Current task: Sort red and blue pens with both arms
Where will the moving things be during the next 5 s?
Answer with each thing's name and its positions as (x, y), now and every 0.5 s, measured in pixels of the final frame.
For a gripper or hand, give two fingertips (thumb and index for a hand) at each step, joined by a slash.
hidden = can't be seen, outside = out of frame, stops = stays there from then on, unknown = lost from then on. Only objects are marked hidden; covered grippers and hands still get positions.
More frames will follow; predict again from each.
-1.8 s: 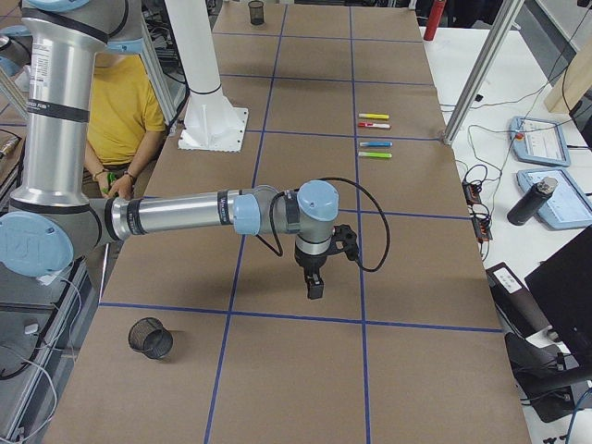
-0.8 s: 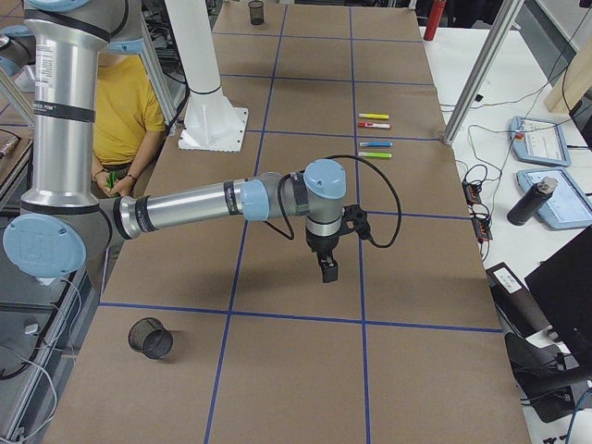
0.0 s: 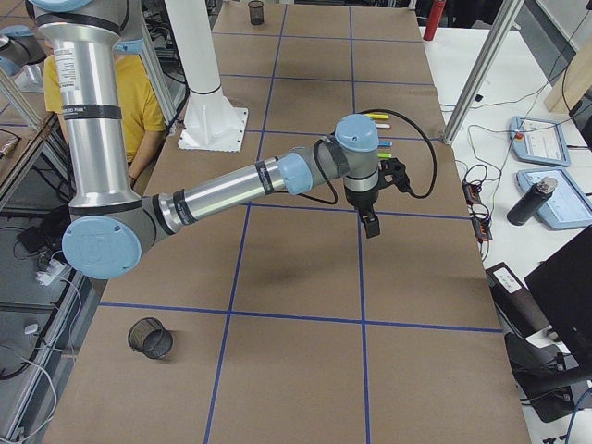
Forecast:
red and white pen: (374, 125) (374, 125) (374, 125) (374, 125) (374, 125) (374, 125) (374, 125) (374, 125) (374, 125) (374, 122) (373, 108)
reacher stick with green handle: (109, 245) (108, 244) (108, 243) (107, 242) (105, 242) (104, 242) (94, 241) (81, 240) stops
hand on the left: outside outside (104, 183)/(105, 191) (104, 184)/(104, 193) (105, 187)/(104, 197) (105, 189)/(103, 200) (102, 200)/(100, 211) (98, 213)/(95, 224) stops
robot's left gripper: outside/(350, 2) (358, 30)/(352, 34) (361, 56)/(357, 62) (370, 84)/(368, 92) (365, 112)/(364, 123) (361, 122)/(360, 133) (361, 126)/(360, 132) (360, 127)/(360, 131) (360, 128)/(360, 130) (360, 124)/(360, 126) (356, 103)/(356, 106)
robot's right gripper: (358, 211)/(370, 237) (360, 188)/(373, 211) (359, 179)/(372, 201) stops

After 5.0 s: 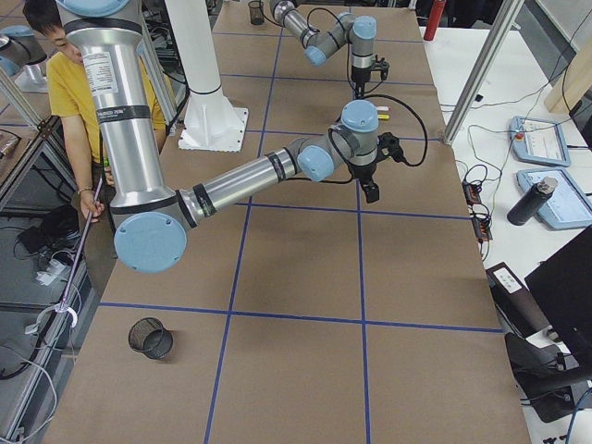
red and white pen: (373, 108) hidden hidden hidden hidden hidden hidden hidden hidden hidden (255, 4)
robot's left gripper: (356, 104)/(356, 107) (343, 59)/(342, 61) (342, 12)/(341, 14) outside outside outside outside outside outside outside outside

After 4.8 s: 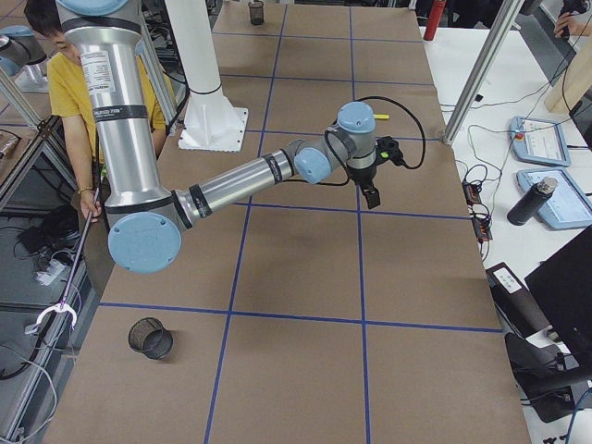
robot's left gripper: outside (245, 2)/(248, 1) outside outside outside outside outside outside outside outside outside
robot's right gripper: (359, 185)/(372, 207) (360, 185)/(373, 206) (360, 184)/(373, 206) (360, 185)/(373, 206) (360, 185)/(373, 207) (360, 187)/(372, 209) (359, 189)/(371, 211) (358, 166)/(366, 187) (354, 139)/(359, 159) (362, 125)/(365, 142) (366, 123)/(368, 138)

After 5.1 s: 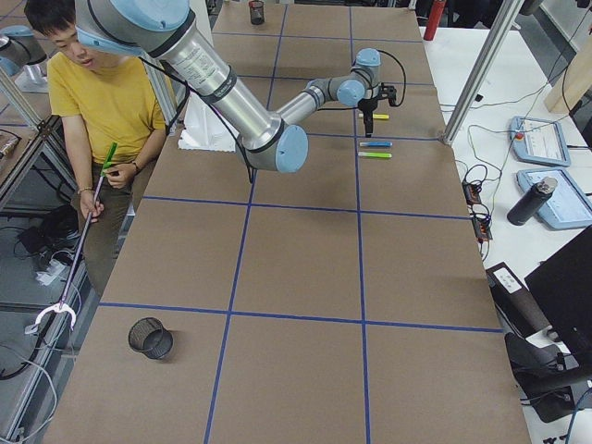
blue pen: (376, 144) (376, 144) (376, 144) (376, 144) (376, 144) (376, 143) (378, 136) (384, 121) (387, 125) (382, 142) (366, 173)
robot's right gripper: (365, 124)/(368, 139) (364, 131)/(367, 144) (365, 138)/(367, 145) (365, 141)/(367, 148) (364, 143)/(365, 148) (364, 143)/(365, 147) (366, 135)/(366, 138) (371, 121)/(371, 124) (376, 124)/(376, 127) (372, 136)/(373, 139) (365, 168)/(366, 172)

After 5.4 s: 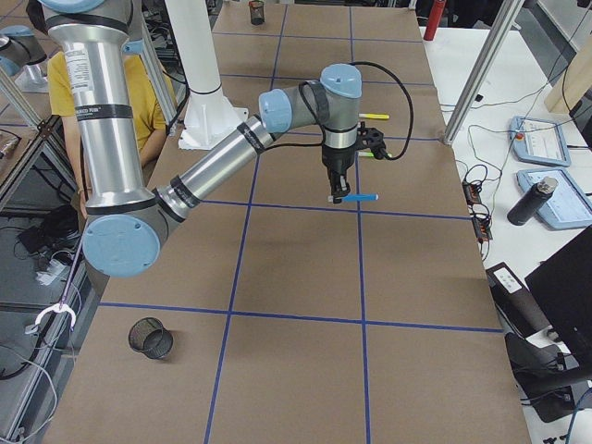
blue pen: (353, 198) (290, 231) (238, 256) (204, 263) (171, 271) (160, 292) (157, 299) (155, 301) (153, 303) (141, 309) (130, 315)
robot's right gripper: (337, 197)/(338, 201) (267, 232)/(267, 238) (214, 251)/(211, 257) (177, 249)/(173, 255) (159, 252)/(153, 256) (155, 274)/(150, 276) (157, 282)/(153, 282) (156, 284)/(152, 284) (145, 286)/(141, 286) (124, 297)/(120, 297) (123, 301)/(118, 301)

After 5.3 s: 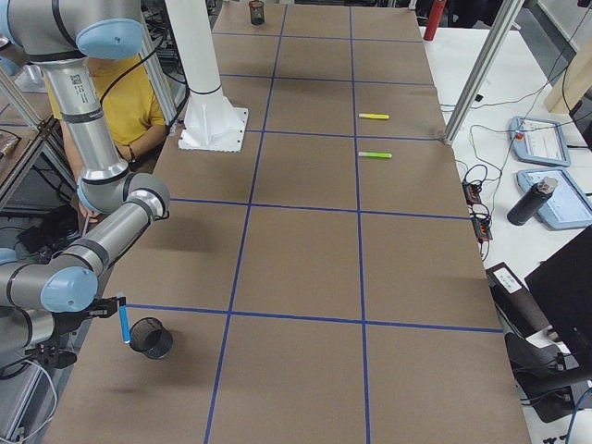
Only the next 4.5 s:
blue pen: (124, 318) (126, 317) (129, 315) (137, 320) (150, 330) (148, 340) stops
reacher stick with green handle: (83, 241) (84, 242) (89, 244) (92, 242) (93, 236) hidden hidden (134, 199) (137, 205) (139, 208)
hand on the left: (96, 214)/(93, 221) (96, 215)/(93, 223) (96, 221)/(91, 231) (98, 222)/(92, 232) (101, 216)/(96, 226) outside outside (140, 176)/(145, 182) stops
hand on the right: outside outside outside outside outside (105, 123)/(107, 132) (107, 131)/(113, 140) (111, 139)/(119, 147) (124, 149)/(128, 157) (131, 154)/(133, 163)
robot's right gripper: (126, 300)/(122, 300) (128, 299)/(124, 299) (128, 297)/(124, 297) (129, 297)/(125, 298) (133, 299)/(117, 301) (133, 302)/(109, 307) (129, 320)/(103, 330) (142, 340)/(113, 359) (171, 345)/(142, 371) (209, 338)/(183, 369)

